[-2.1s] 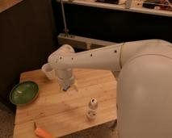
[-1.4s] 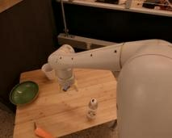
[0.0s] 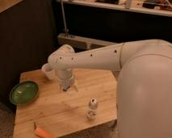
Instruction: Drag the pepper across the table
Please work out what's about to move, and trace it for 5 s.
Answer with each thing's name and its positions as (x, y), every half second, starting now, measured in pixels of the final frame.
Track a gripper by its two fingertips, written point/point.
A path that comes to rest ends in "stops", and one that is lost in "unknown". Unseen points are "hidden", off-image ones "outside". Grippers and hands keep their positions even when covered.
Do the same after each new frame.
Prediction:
robot's right gripper: (60, 90)/(77, 89) (56, 91)/(73, 88) (40, 104)/(57, 94) (34, 112)/(47, 99) (32, 119)/(47, 104) (29, 133)/(44, 115) outside/(48, 122) outside/(48, 122) outside/(43, 122) outside/(41, 124) outside/(43, 125)

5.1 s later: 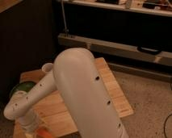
orange pepper: (44, 133) (44, 133) (44, 133) (44, 134) (46, 132) (48, 128) (50, 122) (53, 118) (56, 113) (61, 109) (66, 106)
robot's right gripper: outside/(43, 125) outside/(45, 123) outside/(44, 124) outside/(42, 127) (36, 136)/(43, 126) (39, 131)/(45, 121) (40, 125)/(47, 116) (43, 119)/(50, 110) (47, 114)/(54, 106) (52, 109)/(58, 102) (56, 106)/(62, 98)

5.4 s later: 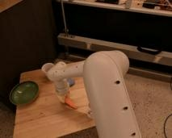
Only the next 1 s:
orange pepper: (70, 103) (78, 100) (83, 100)
robot's right gripper: (61, 102)/(67, 95) (69, 98)/(76, 92) (75, 98)/(82, 93)

